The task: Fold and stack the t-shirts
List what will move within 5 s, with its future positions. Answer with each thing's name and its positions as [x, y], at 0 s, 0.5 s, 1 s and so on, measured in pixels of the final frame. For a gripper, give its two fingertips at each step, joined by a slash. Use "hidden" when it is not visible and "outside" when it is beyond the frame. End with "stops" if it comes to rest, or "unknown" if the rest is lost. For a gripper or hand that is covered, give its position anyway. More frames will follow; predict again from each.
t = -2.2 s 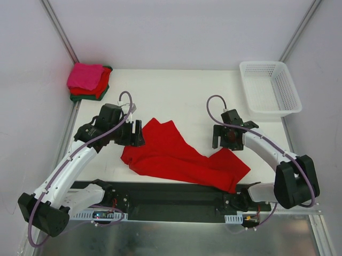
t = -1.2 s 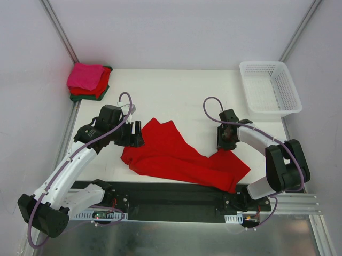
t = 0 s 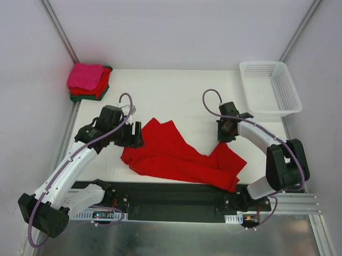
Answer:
red t-shirt: [181, 158] [174, 152] [169, 145] [165, 140] stops
robot's right gripper: [220, 142]/[220, 142] [212, 128]/[212, 128] [204, 118]/[204, 118] [212, 101]/[212, 101] [205, 109]/[216, 107] [184, 125]/[196, 120] [186, 121]/[196, 113] [184, 123]/[193, 114] [182, 125]/[190, 115] [187, 120]/[189, 118] [188, 119]/[188, 119]

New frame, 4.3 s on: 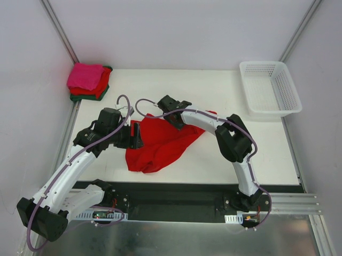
red t-shirt: [164, 140] [164, 139] [168, 136] [186, 124] [194, 130] [197, 131] [198, 131] [198, 132] [196, 132] [193, 127] [188, 126]
robot's left gripper: [132, 143]/[143, 144] [131, 143]/[143, 144] [132, 143]/[144, 144] [135, 141]/[146, 142] [147, 140]/[156, 140] [165, 149]/[174, 149] [172, 145]/[180, 144] [178, 141]/[179, 141] [166, 131]/[166, 131] [138, 116]/[138, 116] [123, 111]/[123, 111]
robot's right gripper: [183, 124]/[190, 116] [188, 119]/[188, 119] [189, 111]/[189, 111] [204, 84]/[205, 84] [209, 96]/[210, 96] [214, 101]/[214, 101] [215, 104]/[215, 103] [217, 105]/[218, 105] [227, 107]/[227, 107] [250, 105]/[250, 105] [256, 105]/[257, 105]

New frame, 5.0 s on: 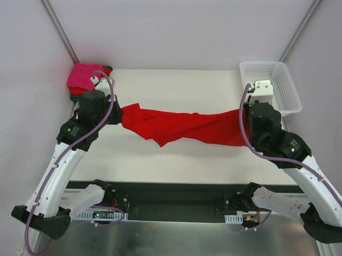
red t-shirt: [188, 126] [185, 124] [182, 124] [188, 131] [190, 136] [185, 143] [182, 147] stops
robot's left gripper: [122, 111]/[122, 111] [114, 110]/[114, 110] [107, 111]/[107, 111] [108, 114]/[109, 114] [111, 112]/[112, 112] [117, 119]/[126, 119] [108, 117]/[128, 115] [119, 132]/[136, 130] [121, 133]/[137, 131] stops
robot's right gripper: [256, 105]/[257, 105] [256, 104]/[256, 104] [256, 108]/[257, 108] [257, 117]/[258, 117] [267, 123]/[268, 123] [222, 124]/[233, 121] [216, 121]/[235, 117] [225, 126]/[243, 127] [229, 124]/[239, 128] [226, 127]/[234, 132] [229, 122]/[237, 125]

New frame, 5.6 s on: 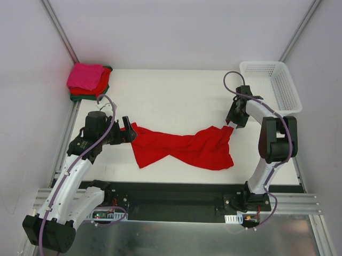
red t-shirt: [182, 147] [182, 147] [182, 147] [182, 147] [182, 147] [182, 147] [186, 144] [196, 139] [204, 134] [201, 135] [200, 135]
robot's left gripper: [120, 136]/[137, 134] [120, 135]/[136, 134] [120, 136]/[136, 134] [120, 136]/[136, 134] [120, 136]/[136, 135] [120, 136]/[136, 135] [120, 137]/[137, 135] [121, 137]/[138, 135] [136, 139]/[151, 138] [142, 130]/[159, 129] [150, 118]/[164, 119]
robot's right gripper: [229, 124]/[236, 127] [226, 126]/[234, 129] [229, 129]/[231, 129] [227, 128]/[233, 130] [228, 129]/[232, 130] [231, 128]/[231, 128] [235, 111]/[235, 111] [245, 95]/[245, 95] [242, 104]/[242, 104] [238, 110]/[238, 110] [239, 111]/[239, 111]

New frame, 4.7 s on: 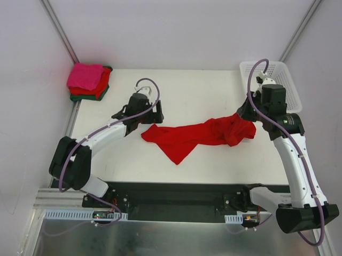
red t-shirt: [200, 135] [200, 135] [200, 135] [200, 135] [195, 135] [184, 134] stops
robot's left gripper: [148, 117]/[163, 117] [150, 118]/[163, 119] [150, 123]/[161, 124] [152, 128]/[155, 129] [152, 128]/[152, 128] [140, 114]/[140, 114] [139, 133]/[149, 134] [143, 132]/[146, 133] [137, 129]/[150, 131] [141, 129]/[145, 130] [142, 129]/[142, 129]

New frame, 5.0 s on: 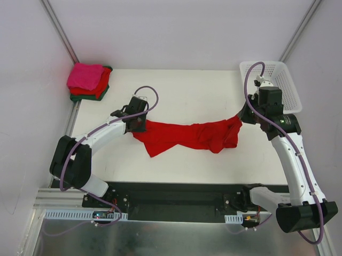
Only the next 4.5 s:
red t-shirt: [185, 136] [187, 133] [182, 134] [176, 134] [173, 134] [175, 130] [178, 127] [176, 136] [174, 144] [179, 146]
robot's left gripper: [142, 129]/[142, 129] [127, 110]/[127, 110] [108, 107]/[108, 107] [103, 108]/[103, 108] [96, 110]/[96, 110] [89, 109]/[89, 109] [89, 101]/[89, 101] [96, 107]/[96, 107] [105, 122]/[105, 122] [106, 124]/[106, 124]
robot's right gripper: [239, 114]/[239, 114] [252, 110]/[252, 110] [266, 106]/[266, 106] [256, 116]/[256, 116] [256, 119]/[256, 119] [268, 115]/[268, 115] [270, 107]/[270, 107] [265, 117]/[265, 117] [239, 142]/[239, 142] [224, 141]/[238, 142]

